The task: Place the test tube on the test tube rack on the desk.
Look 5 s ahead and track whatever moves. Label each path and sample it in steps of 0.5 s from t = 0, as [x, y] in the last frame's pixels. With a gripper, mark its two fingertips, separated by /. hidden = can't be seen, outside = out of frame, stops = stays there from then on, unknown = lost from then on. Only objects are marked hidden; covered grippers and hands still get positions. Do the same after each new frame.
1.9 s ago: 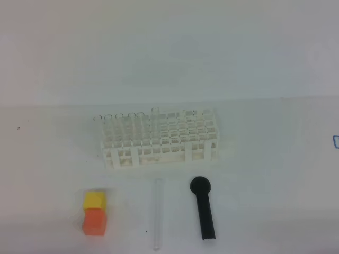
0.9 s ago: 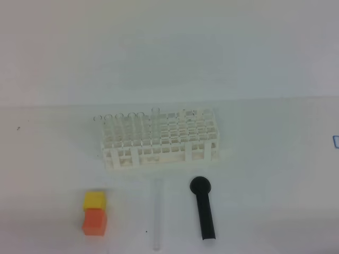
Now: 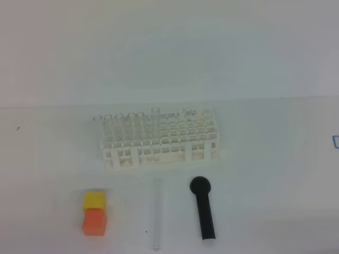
left gripper: outside outside [66, 195]/[67, 203] [108, 220]/[124, 218] [137, 222]/[159, 201] [141, 211]/[162, 194] [138, 218]/[160, 212] [138, 222]/[160, 221] [142, 227]/[163, 227] [145, 229]/[164, 230] [146, 230]/[161, 230]

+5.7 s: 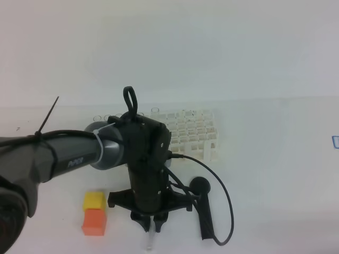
clear glass test tube: [154, 214] [149, 157] [165, 97] [172, 151] [176, 174] [181, 177] [182, 177] [182, 177] [182, 178] [184, 182] [189, 191]
left gripper: [147, 231]/[158, 231] [144, 173]/[154, 175] [160, 112]/[168, 121] [170, 164]/[178, 176] [174, 186]/[182, 199] [181, 190]/[188, 205] [181, 190]/[188, 205] [182, 190]/[188, 205] [182, 190]/[188, 205] [183, 194]/[189, 208] [188, 203]/[193, 216]
right gripper: outside outside outside outside outside outside outside outside [317, 215]/[320, 204] [279, 202]/[281, 190] [242, 182]/[244, 168]

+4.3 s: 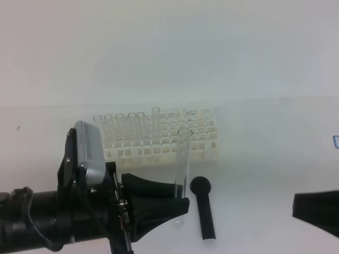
clear glass test tube: [182, 178] [187, 187] [191, 191] [193, 187] [190, 185] [193, 177] [194, 174] [194, 174] [193, 172] [190, 162] [234, 135]
left gripper: [182, 190]/[188, 205] [186, 199]/[191, 213] [190, 202]/[195, 216] [191, 197]/[197, 212] [190, 195]/[195, 210] [195, 188]/[200, 202] [197, 185]/[202, 199] [197, 184]/[202, 199] [196, 184]/[202, 200] [196, 180]/[202, 204] [185, 184]/[189, 202]
right gripper: [293, 211]/[296, 199] [257, 190]/[259, 177] [231, 177]/[234, 161] [219, 172]/[225, 151] [196, 169]/[203, 146] [190, 168]/[196, 141] [183, 165]/[188, 140] [176, 162]/[179, 142] [170, 157]/[171, 142] [167, 146]/[168, 131] [208, 121]/[211, 104]

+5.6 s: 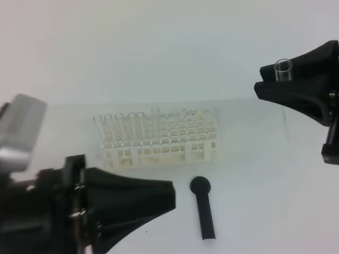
clear glass test tube: [286, 102] [284, 115] [283, 124] [283, 125] [281, 128] [274, 141] [270, 140] [269, 145] [276, 143] [297, 126] hidden
left gripper: [171, 189]/[174, 200] [83, 162]/[87, 171] [37, 154]/[43, 161] [55, 174]/[61, 179] [51, 179]/[58, 185] [29, 207]/[37, 213] [25, 240]/[32, 245] [30, 244]/[37, 249] [33, 247]/[40, 251] [33, 247]/[40, 251] [13, 239]/[20, 244]
right gripper: [256, 91]/[261, 73] [254, 104]/[259, 87] [252, 112]/[257, 96] [252, 114]/[256, 97] [250, 117]/[255, 101] [243, 130]/[247, 113] [240, 126]/[243, 109] [239, 133]/[241, 115] [247, 128]/[251, 112] [275, 102]/[285, 92] [229, 85]/[240, 81]

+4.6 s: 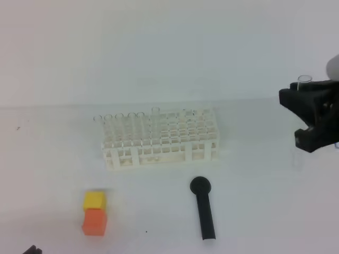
clear glass test tube: [301, 123] hidden hidden hidden hidden hidden [161, 117] [161, 120] [161, 123] [162, 126] [162, 126]
left gripper: [33, 247]/[40, 251] [8, 237]/[15, 242] outside outside outside outside outside outside outside outside outside
right gripper: [280, 97]/[291, 88] [217, 81]/[228, 79] [163, 83]/[174, 82] [156, 93]/[168, 91] [153, 96]/[165, 94] [151, 98]/[163, 95] [149, 99]/[161, 97] [158, 90]/[175, 86] [168, 80]/[190, 76] [177, 71]/[204, 66] [225, 82]/[244, 76]

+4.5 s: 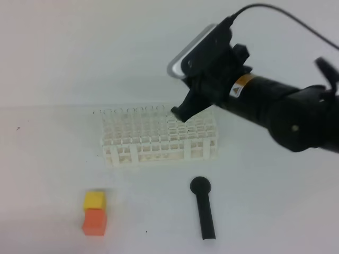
right gripper: [177, 71]/[204, 66] [225, 82]/[244, 76] [272, 92]/[284, 87] [301, 99]/[308, 93] outside outside outside outside outside outside outside

